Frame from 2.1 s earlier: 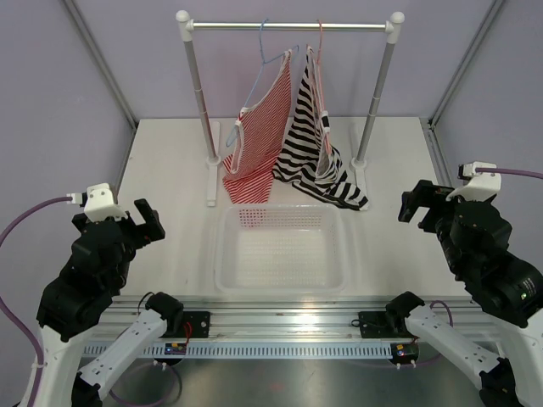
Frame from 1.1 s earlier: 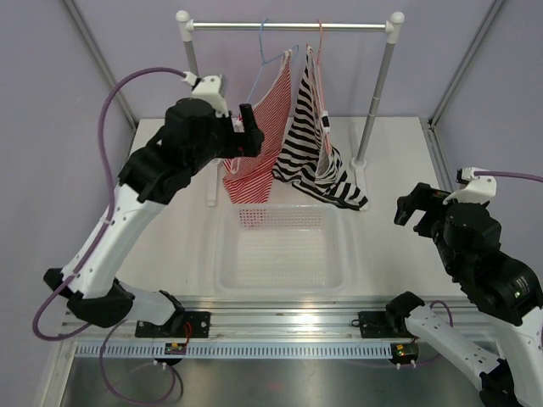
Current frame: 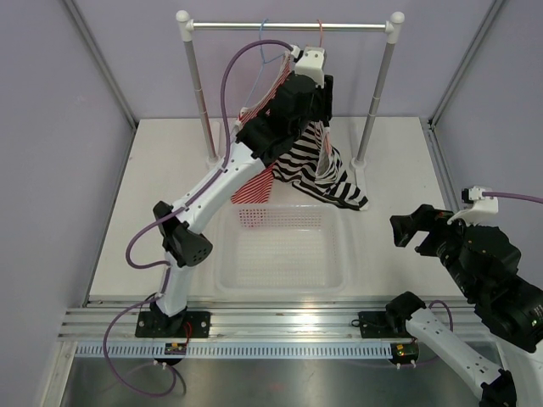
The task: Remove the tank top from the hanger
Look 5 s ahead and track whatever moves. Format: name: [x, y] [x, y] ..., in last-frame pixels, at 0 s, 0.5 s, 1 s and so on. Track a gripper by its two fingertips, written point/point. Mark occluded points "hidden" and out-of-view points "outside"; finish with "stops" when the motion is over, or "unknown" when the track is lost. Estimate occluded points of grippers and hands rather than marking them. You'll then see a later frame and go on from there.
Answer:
black-and-white striped tank top: [316, 154] [318, 154] [320, 153] [319, 153] [318, 151] [317, 149] [318, 151] [321, 157] [322, 159] [325, 160] [329, 162]
pink wire hanger: [321, 95] [323, 93] [325, 90] [321, 88] [317, 87] [312, 85] [318, 93] [325, 108] [326, 114] [328, 119] [331, 125]
robot's left gripper: [314, 95]/[330, 97] [317, 99]/[327, 100] [318, 95]/[329, 97] [321, 92]/[322, 92] [320, 86]/[320, 86] [311, 84]/[311, 84] [318, 94]/[318, 94] [320, 106]/[321, 106] [321, 121]/[321, 122] [322, 130]/[322, 130] [324, 133]/[324, 133]
robot's right gripper: [393, 216]/[427, 220] [390, 218]/[424, 221] [390, 219]/[424, 221] [389, 220]/[424, 221] [387, 221]/[421, 221] [388, 221]/[422, 221] [391, 213]/[427, 214] [391, 192]/[429, 195] [362, 144]/[397, 145] [375, 116]/[397, 117] [369, 114]/[387, 112]

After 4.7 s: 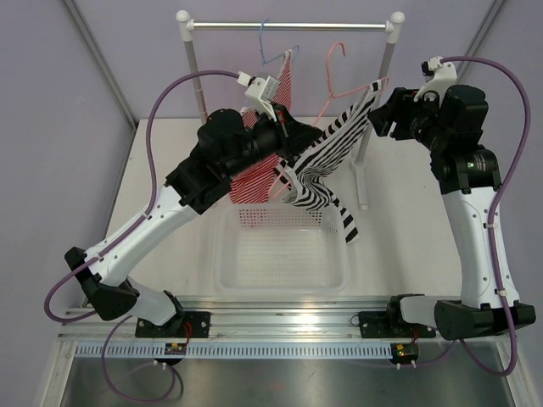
black-and-white striped tank top: [326, 162] [332, 163] [334, 165] [337, 166] [346, 162] [360, 159] [371, 163] [378, 172] [380, 181] [372, 186] [366, 210]
pink wire hanger: [328, 124] [334, 126] [335, 130] [337, 133] [340, 132] [351, 128] [380, 102] [401, 73] [411, 51] [407, 51] [384, 60]
robot's left gripper: [321, 131]/[321, 131] [326, 135]/[327, 135] [332, 140]/[332, 140] [333, 140]/[333, 140] [331, 142]/[332, 142] [338, 138]/[338, 138] [355, 123]/[355, 123] [406, 100]/[406, 100] [401, 69]/[401, 70] [398, 68]/[398, 68] [374, 41]/[375, 41]
robot's right gripper: [370, 114]/[391, 113] [369, 112]/[388, 110] [382, 107]/[394, 107] [391, 106]/[392, 106] [413, 95]/[413, 95] [432, 93]/[432, 93] [447, 111]/[447, 111] [462, 118]/[462, 118] [437, 164]/[437, 164] [414, 175]/[414, 175] [409, 198]/[409, 198]

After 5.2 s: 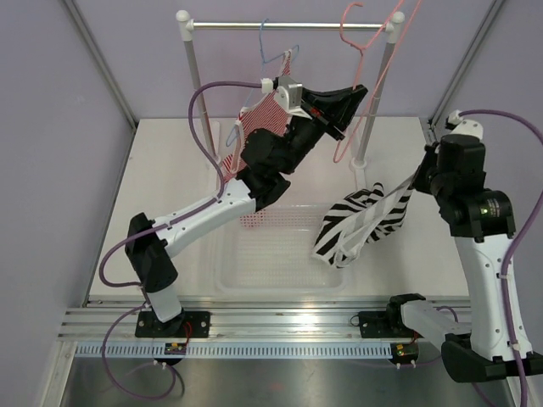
black-and-white striped tank top: [363, 220] [393, 215] [390, 225] [390, 227] [391, 227] [391, 227] [391, 227] [391, 227] [391, 227] [390, 228] [386, 225]
pink wire hanger: [374, 64] [337, 91] [314, 142] [315, 128] [321, 108] [316, 85] [311, 80] stops
robot's left gripper: [363, 87]/[363, 87] [320, 121]/[321, 121] [306, 155]/[307, 155] [300, 143]/[300, 143] [319, 115]/[320, 115] [317, 92]/[317, 92] [311, 86]/[312, 86] [308, 97]/[322, 95] [288, 120]/[321, 117] [271, 149]/[304, 152] [228, 168]/[263, 173]
robot's right gripper: [421, 173]/[421, 173] [474, 153]/[474, 153] [414, 190]/[414, 190] [391, 201]/[419, 218] [411, 174]/[442, 191] [397, 180]/[427, 192] [392, 183]/[422, 195] [389, 185]/[420, 196] [386, 190]/[415, 204] [391, 215]/[416, 234] [374, 233]/[392, 248]

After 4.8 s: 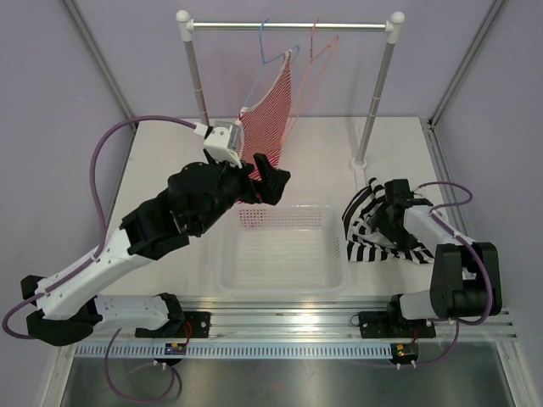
black-and-white striped tank top: [389, 228] [382, 217] [375, 207] [359, 208] [330, 228] [305, 240] [284, 250] stops
robot's left gripper: [255, 166]/[288, 173] [176, 184]/[214, 186] [142, 209]/[179, 207] [122, 212]/[158, 200] [122, 208]/[156, 193] [124, 207]/[158, 193] [124, 206]/[158, 193] [126, 206]/[160, 193] [129, 205]/[164, 194] [136, 206]/[171, 200] [137, 211]/[171, 205]
robot's right gripper: [376, 230]/[398, 248] [378, 235]/[378, 235] [399, 186]/[399, 187] [368, 202]/[369, 202] [334, 218]/[334, 217] [294, 234]/[295, 234] [272, 257]/[272, 257] [256, 239]/[286, 235] [342, 177]/[377, 179] [385, 187]/[422, 191] [399, 203]/[438, 208]

